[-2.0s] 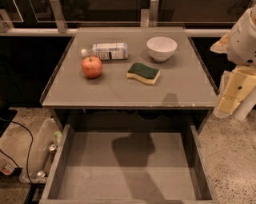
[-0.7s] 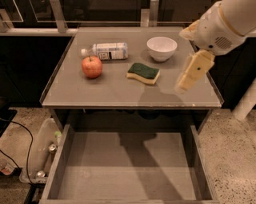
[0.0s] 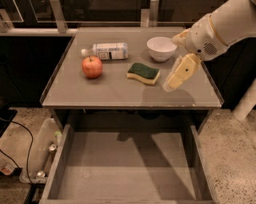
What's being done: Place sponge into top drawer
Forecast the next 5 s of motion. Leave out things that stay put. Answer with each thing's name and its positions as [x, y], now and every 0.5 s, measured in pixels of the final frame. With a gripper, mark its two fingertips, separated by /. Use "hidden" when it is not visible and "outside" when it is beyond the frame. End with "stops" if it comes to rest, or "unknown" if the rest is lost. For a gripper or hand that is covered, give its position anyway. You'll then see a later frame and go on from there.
robot gripper with yellow fingers: [168, 88]/[172, 40] [162, 89]/[170, 46] [154, 89]/[165, 54] [149, 87]/[160, 58] [146, 87]/[158, 60] [143, 89]/[155, 62] [140, 92]/[152, 65] [140, 89]/[149, 66] [140, 86]/[146, 68] [140, 85]/[145, 70] [147, 87]/[152, 72]

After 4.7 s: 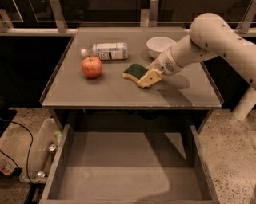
green and yellow sponge: [139, 75] [147, 78] [158, 86] [171, 97] [180, 119] [173, 126] [160, 138] [145, 147] [143, 148] stops
robot gripper with yellow fingers: [141, 85]/[145, 71] [151, 89]/[155, 73] [162, 99]/[166, 80] [174, 112]/[178, 91] [183, 136]/[187, 112] [176, 143]/[181, 119] [162, 154]/[167, 131] [146, 163]/[152, 141] [143, 162]/[150, 143] stops

